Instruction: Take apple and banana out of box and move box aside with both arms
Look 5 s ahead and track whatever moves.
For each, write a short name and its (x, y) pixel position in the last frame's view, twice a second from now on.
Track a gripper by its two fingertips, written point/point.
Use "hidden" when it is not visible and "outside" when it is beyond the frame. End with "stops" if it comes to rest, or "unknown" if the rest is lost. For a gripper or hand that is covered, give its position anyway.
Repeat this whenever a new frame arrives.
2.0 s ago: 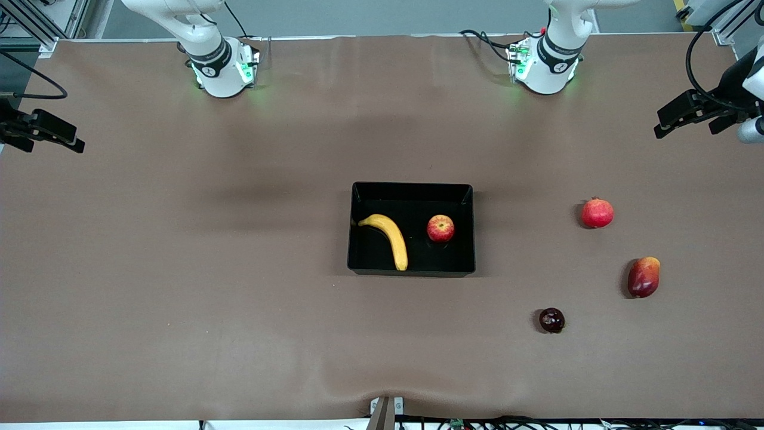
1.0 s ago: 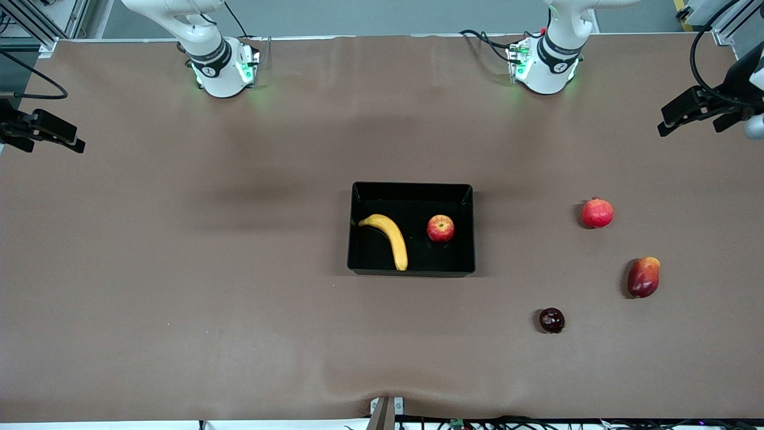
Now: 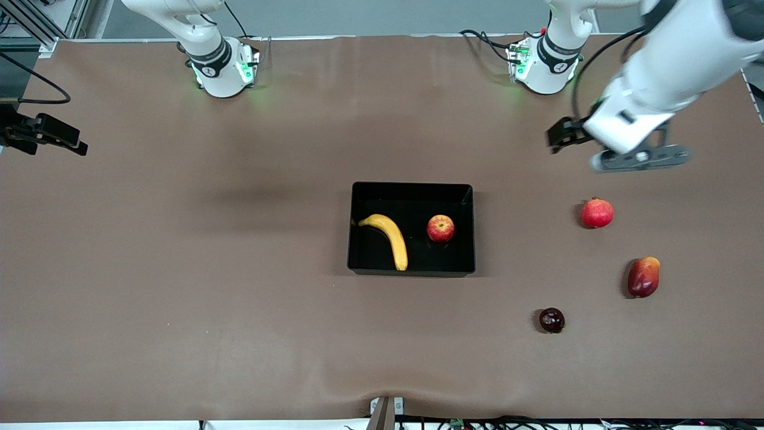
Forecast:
red-yellow apple: (441, 228) (441, 228) (441, 228) hidden hidden hidden hidden hidden hidden hidden (560, 235)
robot's left gripper: (554, 150)/(601, 147) (474, 175)/(516, 168) (444, 224)/(481, 217) (424, 227)/(457, 217) (425, 233)/(453, 215) (426, 238)/(448, 215) (429, 238)/(449, 214) (430, 237)/(447, 218) (428, 239)/(445, 219) (471, 235)/(496, 217) (528, 240)/(557, 228)
robot's right gripper: (38, 151)/(85, 151) (40, 152)/(87, 152) (48, 152)/(95, 152) (51, 152)/(98, 152) (61, 158)/(107, 157) (71, 169)/(117, 167) (79, 171)/(125, 168) (89, 177)/(134, 174) (105, 176)/(150, 171) (120, 177)/(165, 170) (136, 181)/(181, 175)

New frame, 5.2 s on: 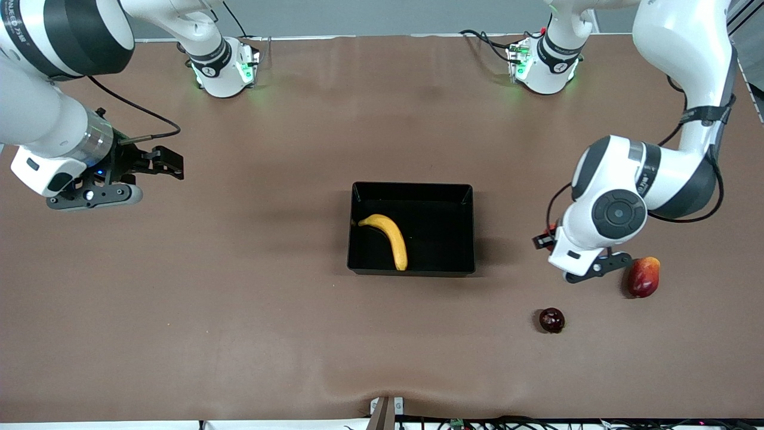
robot's left gripper: (544, 241)/(574, 230) (554, 245)/(581, 236) (542, 241)/(567, 233) (538, 243)/(568, 233) (527, 243)/(562, 233) (466, 241)/(503, 235) (414, 244)/(449, 241) (382, 239)/(415, 236) (375, 238)/(406, 235) (379, 236)/(400, 234) (380, 238)/(394, 237)
robot's right gripper: (136, 181)/(181, 175) (151, 188)/(195, 183) (161, 197)/(203, 193) (167, 204)/(208, 200) (171, 207)/(212, 203) (175, 211)/(215, 207) (179, 213)/(219, 210) (184, 217)/(223, 215) stops

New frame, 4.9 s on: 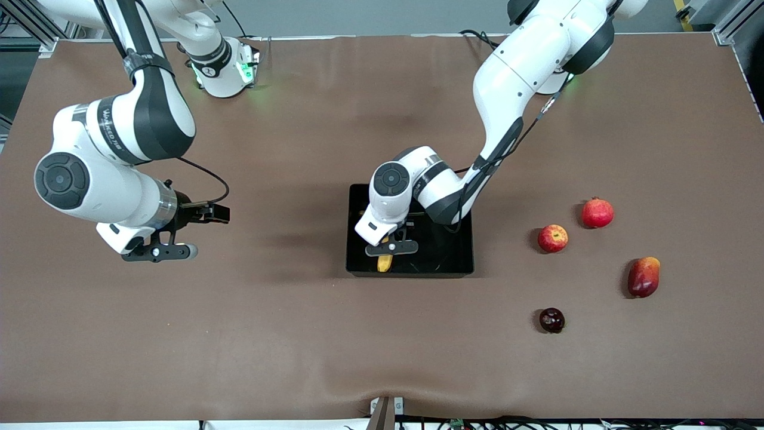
yellow banana: (383, 240) (390, 243) (426, 247) (512, 250) (590, 244) (640, 246) (627, 261) (611, 270) (603, 275) stops
black box: (409, 231) (412, 234) (412, 234) (412, 234) (412, 234) (412, 234) (411, 235) (401, 241) (364, 252) (289, 253) (215, 247)
robot's left gripper: (381, 238)/(394, 237) (387, 238)/(401, 236) (421, 247)/(437, 244) (513, 254)/(530, 252) (587, 246)/(604, 248) (640, 246)/(655, 254) (623, 262)/(634, 273) (611, 271)/(621, 282) (600, 277)/(610, 289) (602, 276)/(628, 304) (628, 248)/(666, 272)
robot's right gripper: (186, 221)/(225, 219) (196, 225)/(234, 223) (233, 232)/(270, 230) (283, 234)/(318, 234) (324, 238)/(357, 236) (337, 237)/(368, 235) (349, 239)/(357, 238) (343, 244)/(344, 244) (305, 251)/(306, 251) (228, 249)/(229, 249) (159, 249)/(160, 249)

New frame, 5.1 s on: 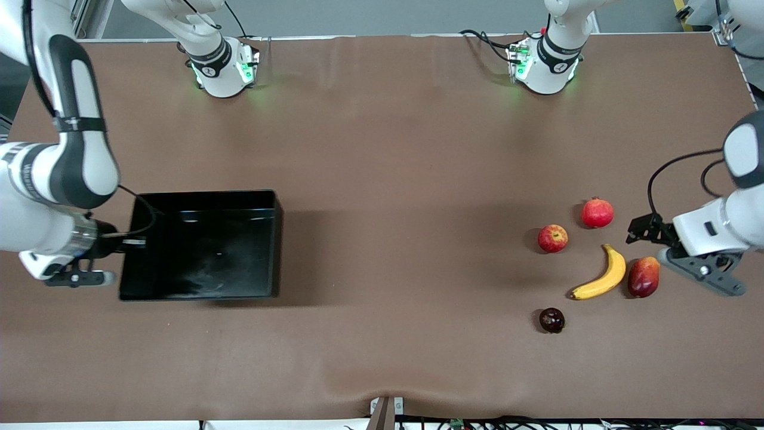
black box: (202, 246) (169, 252) (151, 262) (147, 266) stops
robot's left gripper: (629, 241)/(670, 263) (611, 206)/(659, 207) (636, 185)/(685, 180) (652, 153)/(705, 145) (657, 152)/(710, 143) (670, 149)/(723, 139) (669, 150)/(722, 140) (661, 149)/(712, 139) (652, 145)/(703, 141) (654, 144)/(706, 141) (662, 143)/(714, 139)
robot's right gripper: (147, 250)/(148, 250) (114, 258)/(115, 258) (101, 261)/(102, 261) (106, 260)/(106, 260) (105, 266)/(106, 266) (100, 267)/(101, 267) (90, 269)/(108, 269) (60, 274)/(92, 273) (75, 265)/(114, 261) (71, 210)/(114, 208) (57, 158)/(104, 157)

